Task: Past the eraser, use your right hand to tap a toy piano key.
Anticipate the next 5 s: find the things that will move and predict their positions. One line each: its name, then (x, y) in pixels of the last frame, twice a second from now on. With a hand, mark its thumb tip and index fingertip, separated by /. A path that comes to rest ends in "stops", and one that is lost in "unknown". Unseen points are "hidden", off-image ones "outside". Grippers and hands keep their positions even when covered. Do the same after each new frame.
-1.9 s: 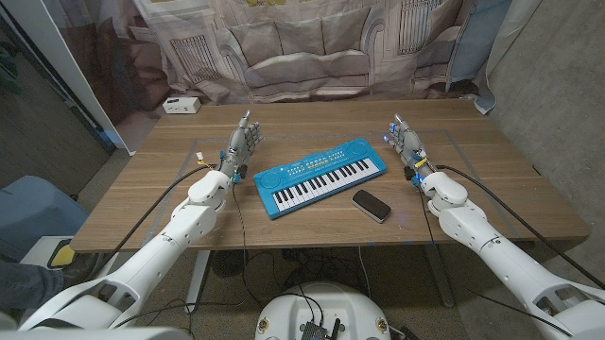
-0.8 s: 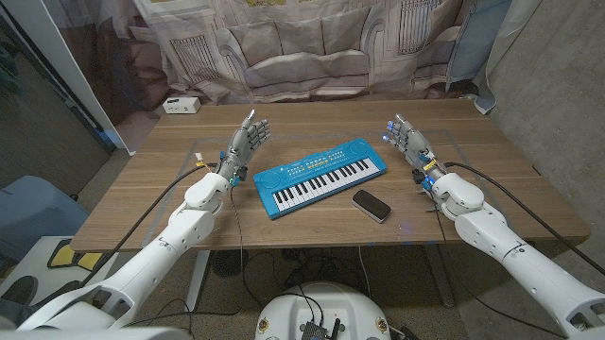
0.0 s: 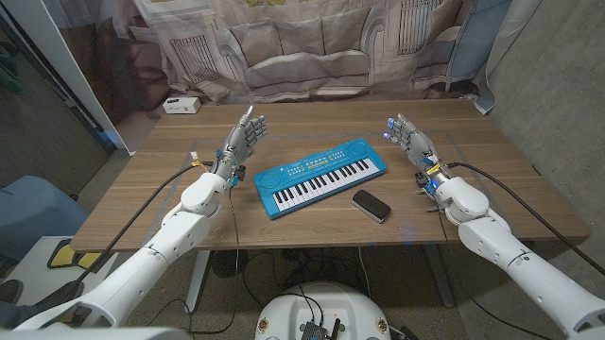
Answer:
right robot hand: (399, 114)/(389, 120) (399, 115)/(390, 118) (400, 116)/(390, 118) (398, 121)/(390, 121) (394, 127)/(390, 123) (391, 132)/(391, 124) (387, 138)/(392, 125) (383, 144)/(390, 127) (379, 150)/(387, 129) (374, 156)/(383, 131) (369, 163)/(380, 134)

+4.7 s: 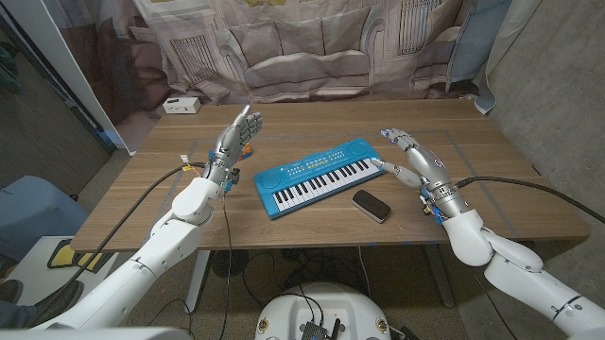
right robot hand: (372, 160)/(382, 132) (367, 165)/(379, 136) (366, 168)/(375, 140) (365, 168)/(373, 144) (363, 167)/(372, 146) (362, 168)/(372, 148) (360, 170)/(370, 151) (359, 172)/(369, 155) (357, 175)/(367, 159) (356, 177)/(365, 162) (355, 180)/(364, 165)

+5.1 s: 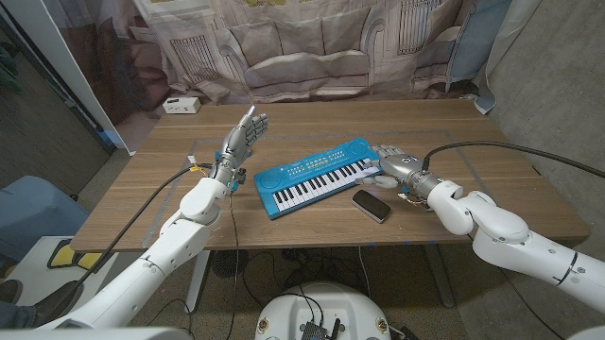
robot's right hand: (357, 171) (357, 174) (357, 176) (357, 177) (357, 178) (358, 180) (359, 183) (360, 187) (360, 186) (360, 184) (361, 181)

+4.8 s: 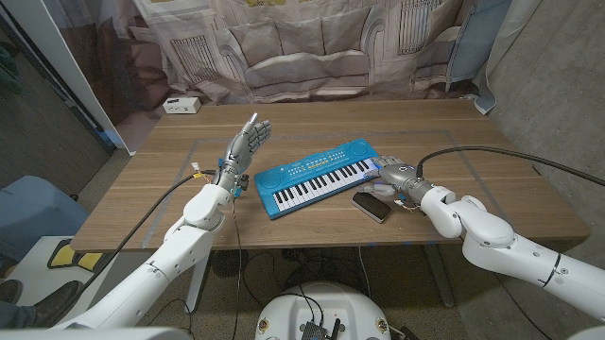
right robot hand: (357, 188)/(365, 176) (357, 186)/(366, 175) (359, 184)/(368, 166) (359, 183)/(369, 158) (359, 181)/(368, 153) (358, 179)/(368, 149) (359, 173)/(371, 142) (360, 164)/(374, 133) (362, 153)/(379, 125) (364, 144)/(380, 118) (368, 132)/(381, 113)

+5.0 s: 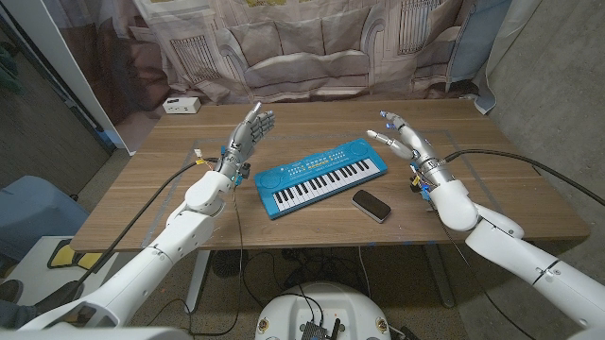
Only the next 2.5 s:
right robot hand: (368, 132)/(381, 113) (378, 122)/(385, 109) (387, 112)/(390, 105) (395, 105)/(393, 104) (400, 105)/(394, 108) (405, 104)/(394, 111)

